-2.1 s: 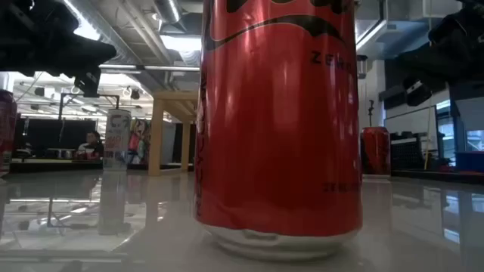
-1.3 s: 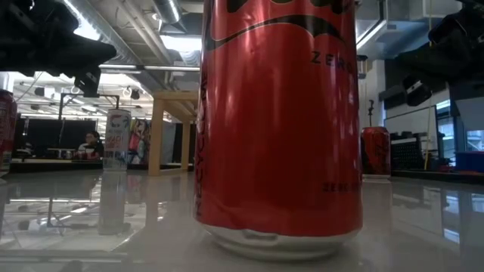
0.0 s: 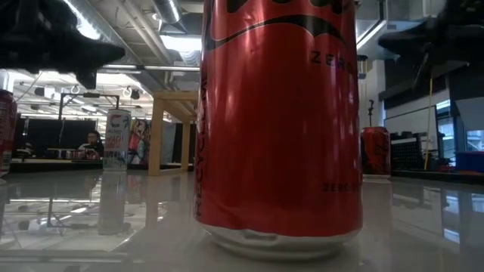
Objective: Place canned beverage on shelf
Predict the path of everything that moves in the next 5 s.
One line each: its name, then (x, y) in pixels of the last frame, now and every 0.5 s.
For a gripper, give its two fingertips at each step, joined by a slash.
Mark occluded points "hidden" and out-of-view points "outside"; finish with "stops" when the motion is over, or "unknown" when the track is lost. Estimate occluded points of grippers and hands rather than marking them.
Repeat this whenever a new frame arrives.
red and black Coke Zero can: (376, 153) (376, 153) (376, 153) (376, 153) (376, 153) (376, 151) (377, 145) (377, 138) (354, 80) hidden hidden
robot's left gripper: (125, 51)/(125, 51) (108, 7)/(108, 7) (106, 18)/(106, 18) (106, 18)/(106, 18) (106, 18)/(106, 18) (106, 18)/(106, 18) (106, 18)/(106, 18) (106, 18)/(106, 18) (109, 20)/(109, 20) (110, 18)/(110, 18) (113, 19)/(113, 19)
robot's right gripper: (377, 44)/(377, 45) (375, 38)/(376, 38) (360, 69)/(361, 70) (361, 91)/(373, 93) (355, 98)/(381, 100) (359, 122)/(384, 122) (363, 138)/(387, 137) (368, 122)/(385, 121) (346, 62)/(363, 65) (299, 40)/(315, 49) (298, 46)/(315, 54)

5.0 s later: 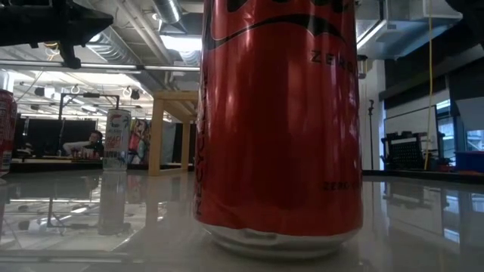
robot's left gripper: (113, 19)/(113, 19) (113, 19)/(113, 19) (113, 19)/(113, 19) (113, 19)/(113, 19) (113, 19)/(113, 19) (115, 22)/(115, 22) (116, 27)/(116, 27) (126, 18)/(126, 9) outside outside (148, 42)/(131, 11)
robot's right gripper: (298, 46)/(315, 54) (323, 52)/(340, 58) (323, 63)/(341, 67) (316, 64)/(339, 70) (312, 63)/(331, 69) (307, 61)/(328, 70) (312, 44)/(333, 54) outside/(333, 7) outside outside outside/(430, 6)

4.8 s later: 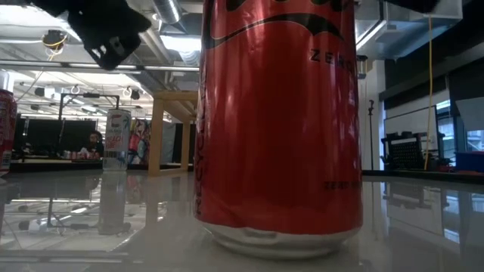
dented red Coke Zero can: (279, 117) (256, 115) (233, 113) (214, 112) (213, 112) (211, 112) (243, 89) (283, 61) (323, 33) (329, 41) (327, 57)
red Coca-Cola Original can: (2, 134) (9, 134) (16, 134) (22, 134) stops
robot's left gripper: (145, 22)/outside (158, 60)/(138, 28) (191, 84)/(175, 63) (176, 84)/(156, 59) (170, 67)/(146, 37) (174, 60)/(151, 28) outside outside outside outside outside
robot's right gripper: outside outside/(395, 90) (309, 73)/(300, 134) (313, 96)/(300, 147) (265, 50)/(266, 127) (159, 77)/(205, 126) (197, 86)/(224, 114) outside/(288, 3) (315, 11)/(330, 24) (316, 41)/(332, 49) (314, 62)/(329, 69)

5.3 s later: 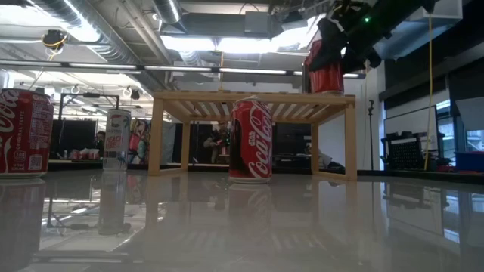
robot's left gripper: outside outside outside outside outside outside outside (82, 13)/outside (33, 68)/(25, 55) (28, 89)/(24, 82) (25, 105)/(14, 96)
robot's right gripper: (311, 69)/(327, 75) (308, 68)/(329, 76) (307, 65)/(326, 73) (304, 47)/(322, 57) (316, 19)/(333, 29) outside outside outside/(285, 16) outside/(283, 22) stops

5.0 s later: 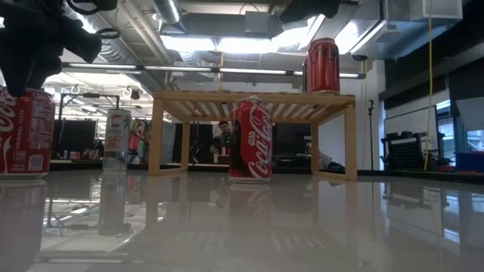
red Coca-Cola Original can: (24, 134) (25, 134) (52, 107) (97, 103) (141, 127) (155, 125) (166, 121) (163, 122) (162, 123) (162, 123) (170, 122)
robot's left gripper: (25, 105)/(14, 96) (28, 106)/(18, 98) (46, 81)/(46, 70) (90, 61)/(89, 45) (136, 88)/(137, 71) (150, 85)/(153, 65) (158, 84)/(162, 63) (136, 49)/(123, 7) (109, 67)/(85, 33) (145, 139)/(123, 120) (143, 120)/(97, 77)
robot's right gripper: outside/(283, 22) outside/(283, 22) outside/(284, 20) outside/(290, 7) outside/(309, 26) outside/(310, 31) outside/(309, 30) outside/(298, 31) (215, 55)/(244, 105) (176, 86)/(217, 131) (196, 112)/(236, 140)

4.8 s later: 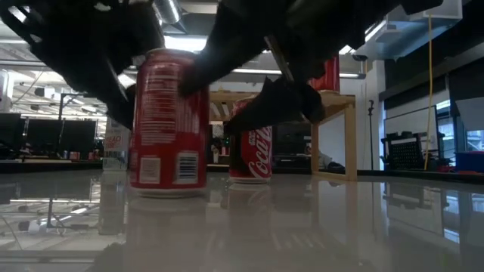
red Coca-Cola Original can: (170, 123) (167, 122) (162, 122) (160, 121) (158, 121) (170, 121) (173, 103) (186, 27) (241, 3) (255, 0) (260, 2)
robot's left gripper: (151, 137)/(122, 109) (109, 105)/(31, 37) (133, 117)/(84, 82) (107, 103)/(24, 47) (126, 104)/(68, 64) (147, 110)/(89, 76) (136, 97)/(72, 53) outside outside outside outside
robot's right gripper: (186, 97)/(226, 132) (207, 126)/(245, 150) (189, 106)/(229, 135) (211, 117)/(246, 141) (153, 102)/(206, 134) (153, 119)/(202, 137) (157, 101)/(194, 119) outside/(203, 25) outside outside outside

